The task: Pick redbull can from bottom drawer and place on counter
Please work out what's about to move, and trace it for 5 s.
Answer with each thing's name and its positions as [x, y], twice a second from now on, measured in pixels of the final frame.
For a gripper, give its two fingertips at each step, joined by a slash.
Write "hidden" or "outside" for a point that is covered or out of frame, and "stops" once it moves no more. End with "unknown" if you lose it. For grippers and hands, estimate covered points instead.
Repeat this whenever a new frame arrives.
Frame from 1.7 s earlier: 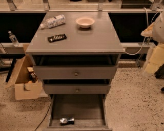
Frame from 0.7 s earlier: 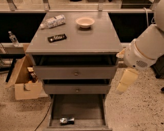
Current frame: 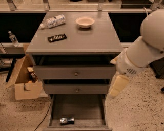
robot gripper: [110, 97]/[110, 62] [96, 109]/[98, 77] [91, 114]/[93, 84] [91, 118]/[92, 89] [87, 123]/[88, 96] [83, 126]/[84, 101] [81, 125]/[82, 102] [80, 122]/[81, 102] [77, 121]/[80, 102] [75, 121]/[77, 102] [71, 122]/[74, 103]

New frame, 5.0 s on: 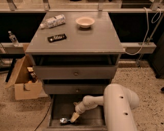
silver and blue Red Bull can: [67, 121] [67, 121] [67, 120] [67, 119] [67, 118] [68, 117] [69, 113] [76, 110] [79, 111] [83, 104] [86, 97]
robot gripper: [71, 122]/[74, 103] [69, 124]/[71, 106] [68, 124]/[69, 109] [67, 122]/[68, 112] [66, 122]/[67, 113] [67, 120]/[68, 112] [68, 117]/[69, 109] [75, 114]/[76, 105] [78, 115]/[78, 106] [82, 109]/[81, 99] [85, 102]/[84, 92]

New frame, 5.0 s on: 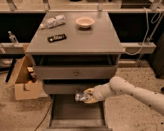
silver and blue Red Bull can: [86, 97] [86, 96] [91, 92] [97, 85] [100, 75] [99, 64] [99, 51] [99, 40] [97, 37] [96, 35] [93, 35]
robot gripper: [85, 102]/[84, 92] [85, 101]/[84, 91] [90, 98]/[88, 86] [96, 91]/[95, 78] [99, 82]/[98, 68] [98, 71]/[98, 58] [97, 57]/[99, 45] [97, 46]/[100, 35] [96, 42]/[100, 33] [94, 39]/[98, 31] [92, 40]/[99, 28]

